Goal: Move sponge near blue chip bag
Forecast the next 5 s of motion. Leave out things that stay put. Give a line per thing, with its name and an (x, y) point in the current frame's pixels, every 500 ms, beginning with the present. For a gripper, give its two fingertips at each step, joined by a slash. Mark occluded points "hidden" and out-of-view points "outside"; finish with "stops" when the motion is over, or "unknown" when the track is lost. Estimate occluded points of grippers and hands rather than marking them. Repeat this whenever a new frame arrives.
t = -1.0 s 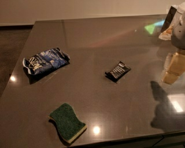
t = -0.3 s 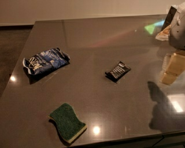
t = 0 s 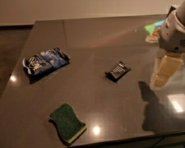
green and yellow sponge: (67, 123) (67, 123) (67, 123) (67, 123) (67, 123) (67, 123) (67, 123) (67, 122) (65, 118) (63, 111) (58, 100)
robot gripper: (146, 40)/(153, 88) (129, 48)/(137, 100) (113, 59)/(120, 115) (97, 70)/(102, 131) (84, 80)/(87, 142) (78, 86)/(80, 146) (75, 90)/(77, 147) (73, 95)/(74, 145) (71, 103)/(71, 135) (69, 99)/(67, 128) (64, 90)/(62, 115)

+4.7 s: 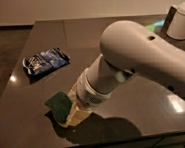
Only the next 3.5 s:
green and yellow sponge: (61, 109) (56, 96) (54, 87) (54, 82) (55, 76) (57, 72) (59, 70) (60, 69)
robot gripper: (67, 97)/(66, 125) (62, 86)/(60, 110) (60, 79)/(58, 100) (59, 74)/(57, 94) (60, 70)/(58, 88) (62, 67)/(60, 83) (64, 64)/(62, 80) (64, 64)/(63, 79)

